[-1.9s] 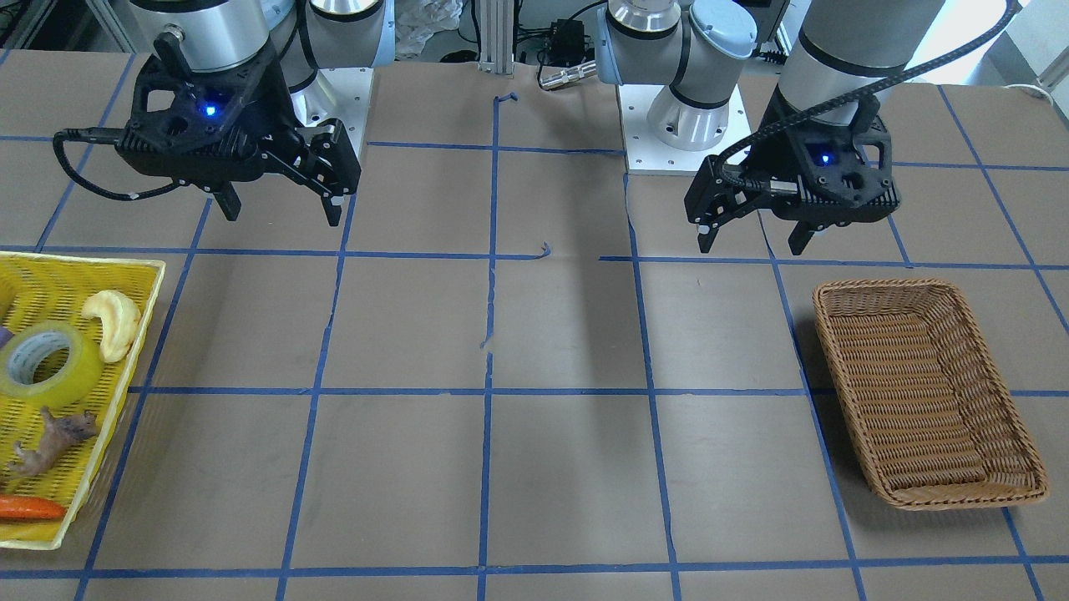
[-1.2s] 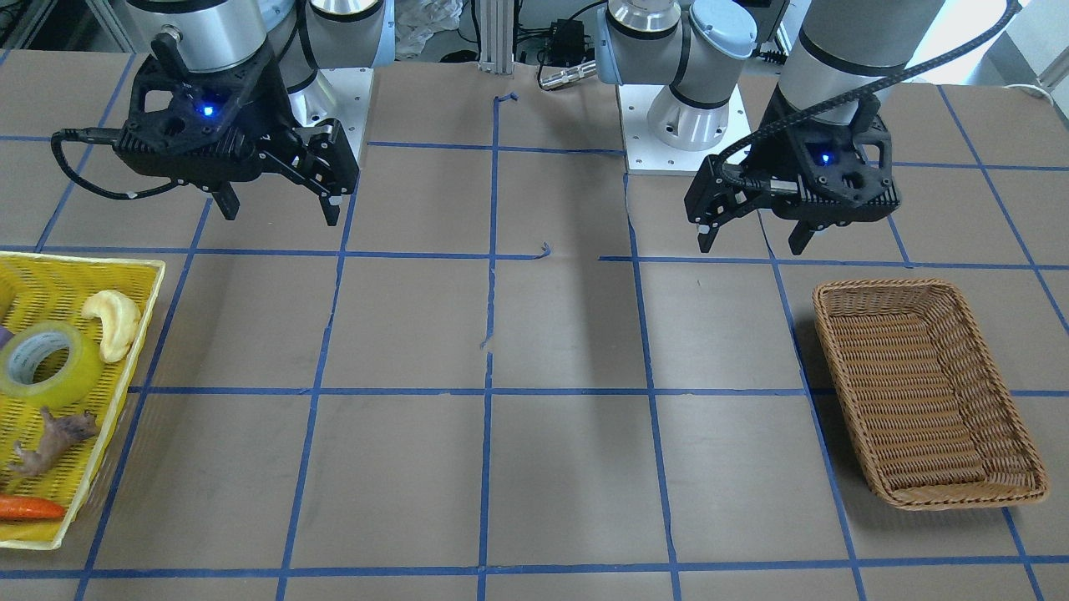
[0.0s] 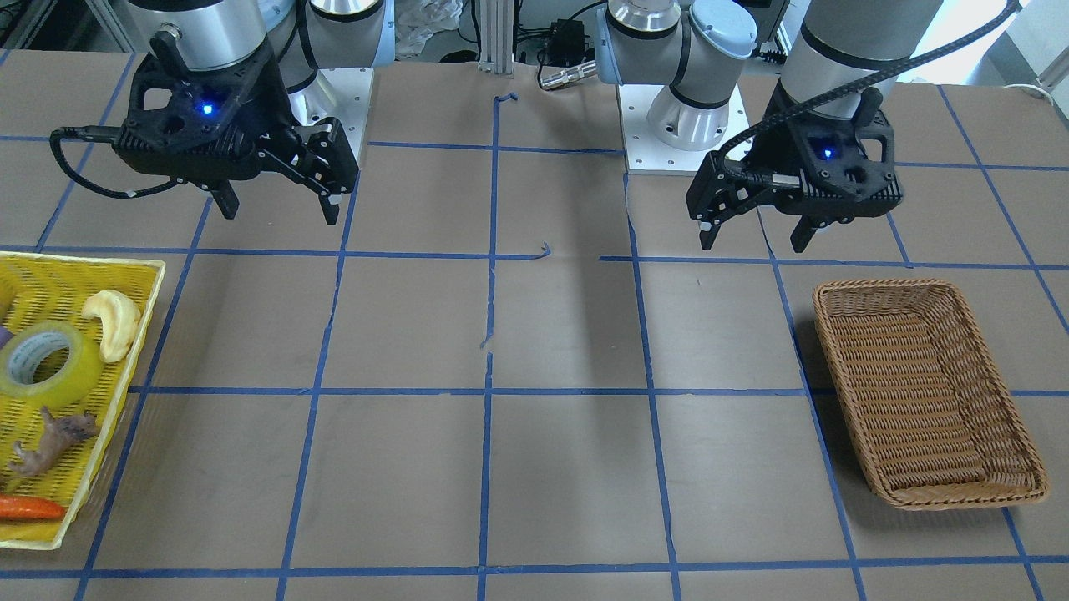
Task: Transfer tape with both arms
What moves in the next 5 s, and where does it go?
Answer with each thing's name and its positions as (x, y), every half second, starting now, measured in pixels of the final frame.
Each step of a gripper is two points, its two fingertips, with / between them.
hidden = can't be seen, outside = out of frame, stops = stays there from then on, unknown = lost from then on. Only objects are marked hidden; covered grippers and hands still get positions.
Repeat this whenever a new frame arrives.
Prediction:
robot's right gripper: (330, 218)/(238, 212) (330, 218)/(238, 212) (327, 219)/(235, 212) (325, 224)/(233, 218) (302, 240)/(213, 230) (149, 269)/(55, 267) (67, 309)/outside (76, 330)/(5, 343) (97, 341)/(52, 351) (87, 353)/(64, 358) (72, 355)/(56, 359)

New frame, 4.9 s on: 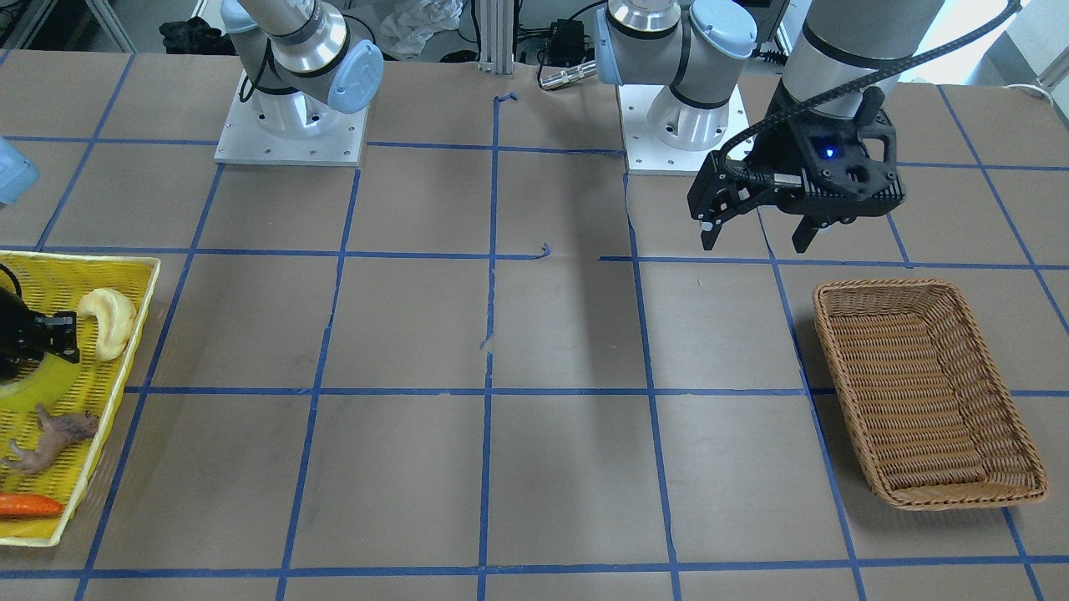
yellow tape roll: (30, 369) (125, 370) (220, 372) (356, 396) (421, 423) (454, 450) (479, 471) stops
robot's left gripper: (791, 248)/(708, 246) (792, 247)/(708, 245) (792, 247)/(708, 245) (791, 247)/(707, 245) (792, 247)/(708, 245) (797, 247)/(713, 246) (796, 247)/(713, 245) (798, 247)/(715, 245) (790, 271)/(707, 270) (733, 353)/(651, 348) (650, 415)/(573, 410)
robot's right gripper: (72, 355)/(57, 359) (106, 353)/(88, 357) (249, 355)/(232, 356) (414, 378)/(398, 376) (490, 448)/(475, 446) (520, 466)/(504, 465) (537, 458)/(477, 456) (456, 395)/(377, 392) (301, 277)/(207, 281) (255, 219)/(155, 229) (249, 218)/(151, 218)

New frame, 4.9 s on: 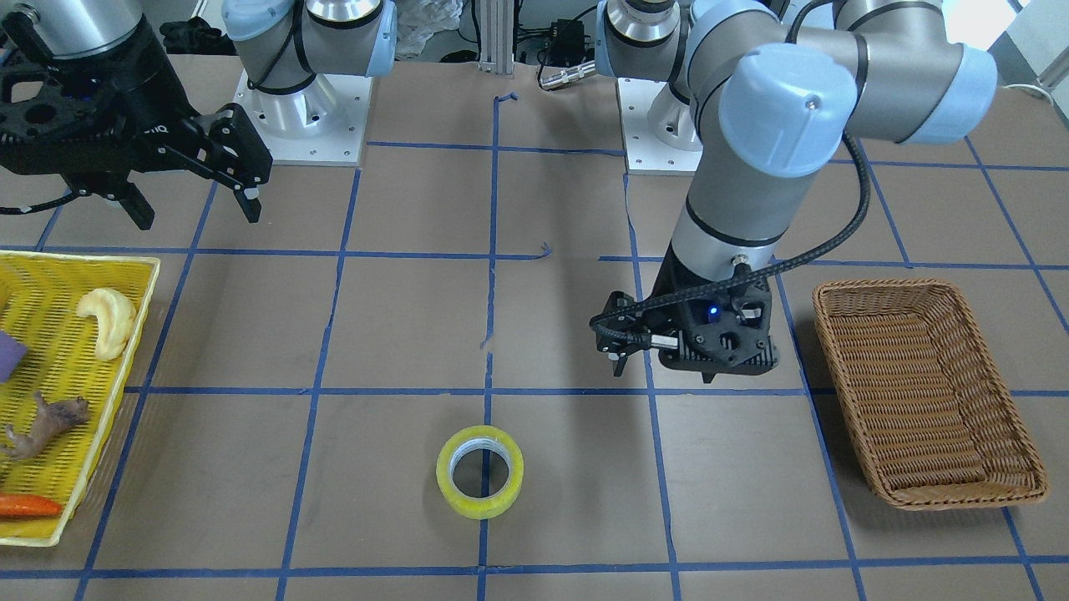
yellow tape roll: (479, 471) (479, 471) (481, 470) (486, 470) (569, 459) (753, 434) (936, 410) (929, 406) (915, 404) stops
robot's left gripper: (661, 406)/(583, 401) (586, 467)/(519, 462) (551, 485)/(489, 479) (533, 474)/(496, 471) (574, 479)/(558, 478) (793, 466)/(776, 464) (980, 422)/(964, 419) (972, 406)/(958, 403) (964, 412)/(943, 409) (1019, 402)/(946, 391) (949, 330)/(866, 324)
robot's right gripper: (251, 217)/(153, 219) (238, 222)/(138, 218) (253, 230)/(155, 227) (278, 232)/(181, 232) stops

